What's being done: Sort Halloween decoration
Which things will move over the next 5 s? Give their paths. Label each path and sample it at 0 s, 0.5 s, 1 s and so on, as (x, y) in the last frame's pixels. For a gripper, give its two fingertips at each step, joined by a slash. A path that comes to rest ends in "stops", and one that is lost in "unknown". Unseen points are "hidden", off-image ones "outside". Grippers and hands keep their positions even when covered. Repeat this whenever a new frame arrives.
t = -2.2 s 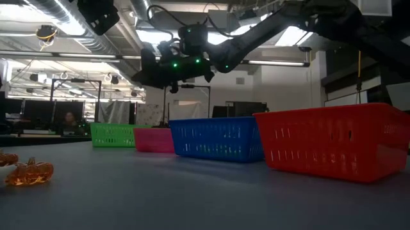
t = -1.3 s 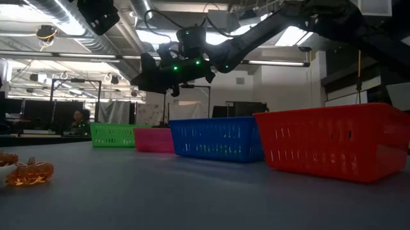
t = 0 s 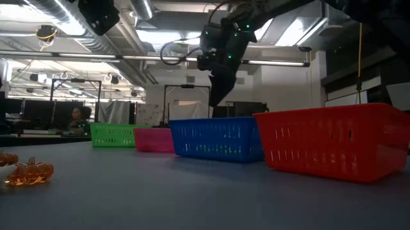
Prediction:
small dark decoration: hidden hidden hidden hidden hidden hidden hidden (179, 109) (158, 100) (159, 100) (163, 102)
robot's left gripper: (118, 12)/outside (121, 15)/outside (124, 18)/(116, 1) stops
robot's right gripper: (211, 101)/(214, 103) (234, 127)/(235, 127) (233, 140)/(235, 140) (236, 148)/(238, 146) (237, 147)/(237, 147) (236, 147)/(237, 147) (220, 131)/(221, 131) (177, 105)/(178, 105) (154, 92)/(155, 93) stops

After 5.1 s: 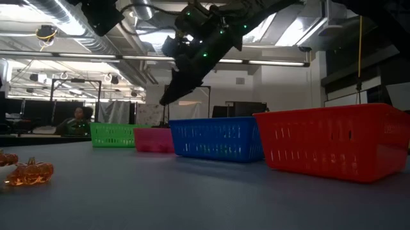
small dark decoration: (164, 103) (159, 147) stops
robot's left gripper: (124, 18)/(116, 1) (107, 31)/(93, 13) (80, 30)/(49, 1) (54, 45)/outside outside (7, 167)/outside (12, 169)/outside (5, 191)/outside outside (12, 190)/outside (9, 190)/outside
robot's right gripper: (160, 96)/(162, 97) (216, 76)/(214, 81) (252, 41)/(249, 49) (290, 31)/(283, 40) (298, 51)/(291, 58) stops

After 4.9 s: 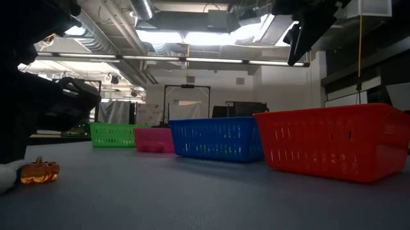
white ghost figurine: (7, 176) (6, 171) (6, 171) (40, 132) hidden hidden hidden hidden hidden hidden hidden
robot's left gripper: (10, 190)/outside (7, 190)/outside (3, 185)/outside (23, 156)/(5, 156) (142, 71)/(138, 67) (159, 59)/(160, 58) (131, 92)/(132, 93) (110, 116)/(111, 117) (113, 115)/(115, 117) (116, 113)/(121, 116) (117, 112)/(122, 115)
robot's right gripper: (297, 54)/(292, 61) (297, 54)/(292, 61) (297, 54)/(292, 61) (297, 54)/(292, 61) (294, 52)/(289, 60) (295, 53)/(288, 60) (286, 48)/(280, 55) (275, 42)/(270, 49) (273, 40)/(268, 48) (262, 46)/(259, 50) (224, 72)/(224, 73)

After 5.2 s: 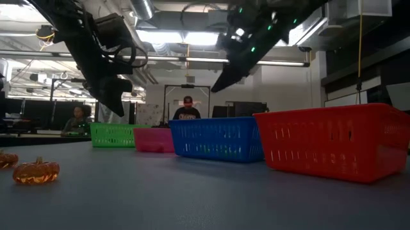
robot's left gripper: (117, 112)/(122, 115) (118, 112)/(123, 115) (120, 111)/(125, 113) (120, 111)/(126, 113) (141, 102)/(147, 101) (179, 96)/(184, 93) (205, 114)/(210, 113) (202, 134)/(207, 133) (202, 145)/(206, 145) (199, 149)/(202, 150) (199, 149)/(202, 150)
robot's right gripper: (213, 86)/(215, 86) (203, 121)/(205, 121) (200, 132)/(203, 131) (204, 136)/(205, 135) (205, 136)/(206, 135) (211, 107)/(212, 107) (239, 73)/(239, 75) (259, 64)/(258, 67) stops

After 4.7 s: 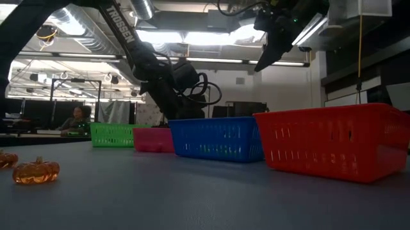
robot's left gripper: (199, 149)/(202, 150) (199, 149)/(202, 150) (199, 150)/(201, 150) (199, 150)/(201, 150) (199, 150)/(200, 150) (199, 144)/(200, 145) (191, 118)/(191, 118) (170, 102)/(171, 101) (166, 107)/(166, 107) (166, 107)/(167, 106) (176, 102)/(179, 101)
robot's right gripper: (258, 64)/(257, 67) (258, 64)/(257, 67) (258, 64)/(257, 67) (258, 64)/(257, 67) (258, 64)/(257, 68) (258, 64)/(257, 68) (258, 64)/(257, 68) (258, 64)/(257, 68) (259, 64)/(257, 68) (258, 64)/(257, 67) (247, 63)/(247, 66)

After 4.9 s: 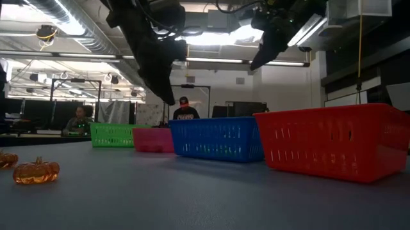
robot's left gripper: (170, 105)/(171, 104) (194, 86)/(198, 83) (186, 60)/(189, 56) (172, 85)/(174, 83) (174, 86)/(177, 83) stops
robot's right gripper: (253, 62)/(253, 66) (229, 76)/(231, 78) (210, 90)/(212, 91) (206, 109)/(209, 109) (212, 131)/(214, 132) (214, 142)/(216, 142) (213, 143)/(214, 143) (214, 143)/(215, 143) stops

